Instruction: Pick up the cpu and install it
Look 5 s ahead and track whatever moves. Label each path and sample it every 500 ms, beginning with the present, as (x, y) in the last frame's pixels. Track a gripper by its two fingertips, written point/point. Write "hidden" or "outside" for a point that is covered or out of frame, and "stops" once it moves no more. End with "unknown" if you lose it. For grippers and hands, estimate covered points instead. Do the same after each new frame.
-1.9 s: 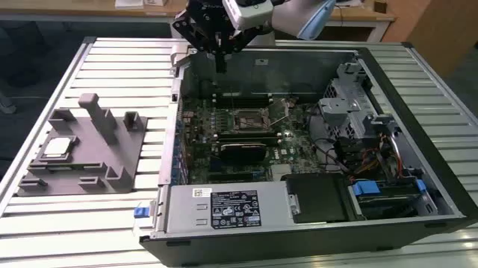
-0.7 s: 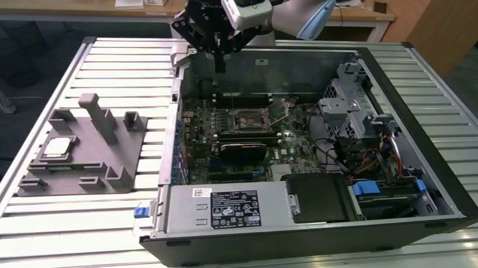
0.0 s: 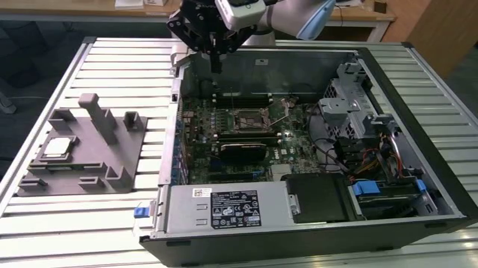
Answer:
gripper: (215, 70)/(215, 70) (211, 70)/(210, 70) (206, 70)/(205, 70) (201, 70)/(201, 70) (197, 70)/(196, 70) (194, 70)/(194, 70) (191, 70)/(191, 70) (189, 70)/(188, 70) (187, 70)/(186, 70) (185, 70)/(184, 70) (181, 70)/(181, 70)

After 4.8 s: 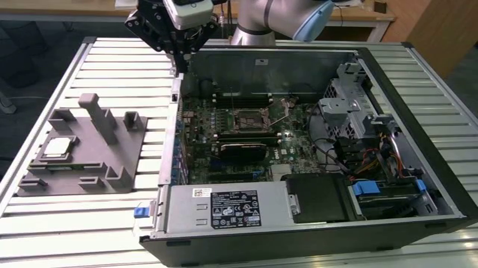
gripper: (183, 70)/(183, 70) (179, 70)/(179, 70) (176, 70)/(175, 70) (173, 70)/(172, 70) (170, 70)/(170, 70) (168, 70)/(168, 70) (166, 70)/(166, 70) (164, 70)/(163, 70) (162, 70)/(162, 70) (160, 70)/(160, 70) (158, 70)/(157, 70)

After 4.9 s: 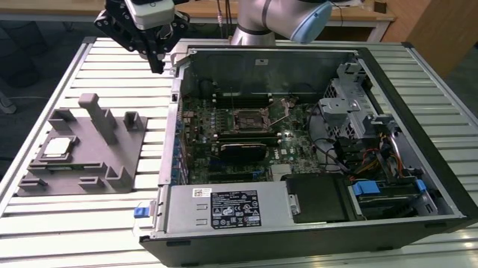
gripper: (158, 70)/(158, 70) (155, 70)/(155, 70) (152, 70)/(152, 70) (149, 70)/(149, 70) (146, 70)/(145, 70) (143, 70)/(142, 70) (139, 70)/(139, 70) (136, 70)/(135, 70) (131, 70)/(131, 70) (125, 70)/(125, 70) (119, 71)/(118, 71)

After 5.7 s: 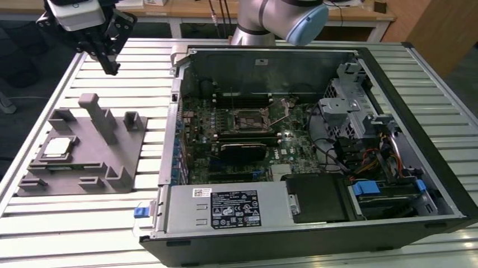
gripper: (113, 71)/(113, 71) (109, 71)/(109, 71) (106, 71)/(106, 71) (103, 71)/(103, 71) (99, 71)/(99, 71) (95, 72)/(95, 72) (92, 72)/(91, 72) (87, 72)/(87, 72) (83, 72)/(83, 72) (79, 72)/(79, 72) (75, 72)/(75, 72)

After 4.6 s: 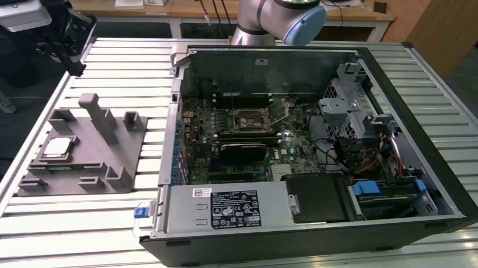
gripper: (79, 72)/(78, 72) (74, 72)/(74, 72) (70, 73)/(69, 73) (65, 74)/(65, 74) (60, 75)/(60, 75) (56, 79)/(56, 79) (55, 84)/(54, 84) (54, 90)/(54, 90) (54, 95)/(53, 95) (53, 100)/(53, 100) (52, 104)/(51, 104)

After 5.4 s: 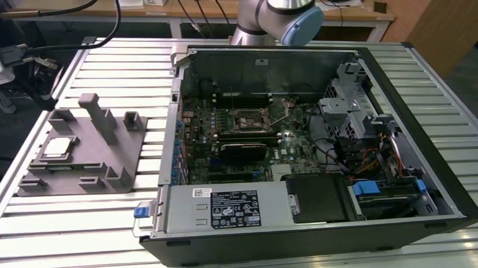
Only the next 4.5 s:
gripper: (51, 106)/(51, 106) (53, 108)/(53, 108) (54, 109)/(53, 109) (54, 109)/(53, 109) (54, 109)/(53, 109) (52, 110)/(52, 110) (50, 112)/(50, 112) (48, 114)/(48, 114) (48, 117)/(47, 117) (48, 119)/(48, 119)

